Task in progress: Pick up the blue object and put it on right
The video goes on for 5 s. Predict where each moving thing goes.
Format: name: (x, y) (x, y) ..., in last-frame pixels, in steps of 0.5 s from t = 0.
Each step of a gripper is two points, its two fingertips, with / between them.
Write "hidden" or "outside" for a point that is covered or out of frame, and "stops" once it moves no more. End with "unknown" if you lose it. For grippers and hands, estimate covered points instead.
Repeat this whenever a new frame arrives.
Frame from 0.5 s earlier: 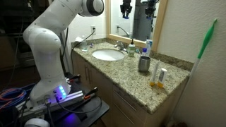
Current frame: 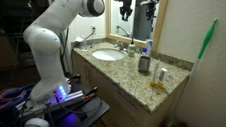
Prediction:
gripper: (123, 20)/(126, 21) (123, 20)/(126, 21) (130, 24)/(134, 24) (138, 25)/(142, 25) (142, 23)/(145, 22) (149, 11)/(153, 9) (151, 3)/(155, 2) (148, 10)/(151, 12) (147, 28)/(148, 29) (148, 41)/(149, 42) (149, 47)/(151, 47)

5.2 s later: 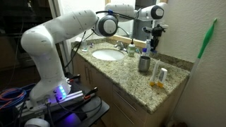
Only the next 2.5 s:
gripper: (152, 52)/(154, 52) (158, 56)/(160, 55) (161, 61)/(163, 60) (161, 69)/(164, 69) (161, 69)/(163, 70) (157, 68)/(161, 68)

